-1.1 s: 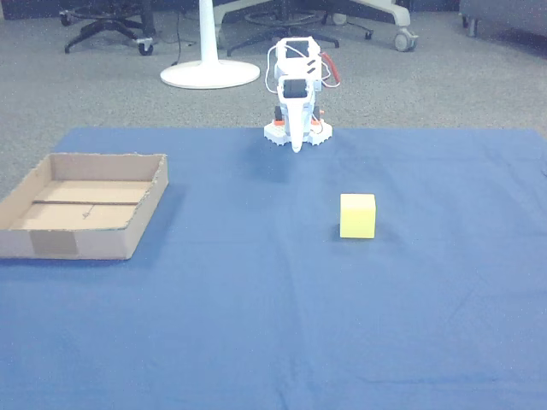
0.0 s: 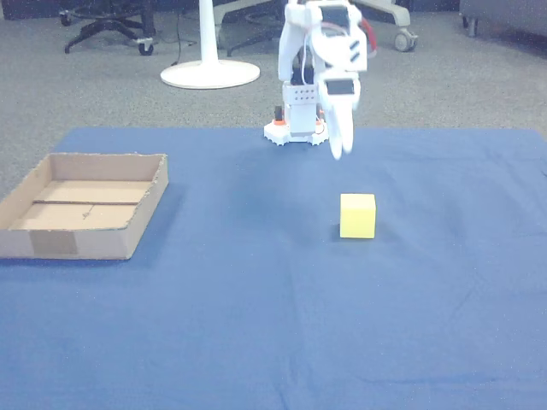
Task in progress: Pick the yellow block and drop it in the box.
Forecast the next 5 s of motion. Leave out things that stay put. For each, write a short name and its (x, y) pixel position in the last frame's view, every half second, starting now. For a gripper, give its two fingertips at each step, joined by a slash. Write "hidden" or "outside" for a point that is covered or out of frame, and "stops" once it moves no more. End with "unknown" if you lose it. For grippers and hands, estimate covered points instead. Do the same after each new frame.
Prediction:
yellow block: (357, 215) (359, 214) (360, 213) (315, 79) (226, 77) (110, 162) (82, 186) (77, 194) (74, 199) stops
white robot gripper: (338, 158)/(348, 152) (350, 184)/(351, 178) (362, 211)/(355, 203) (314, 63)/(314, 75) (223, 60)/(232, 74) (102, 153)/(122, 157) (152, 165)/(167, 164) (245, 156)/(251, 153) (298, 151)/(299, 146) stops

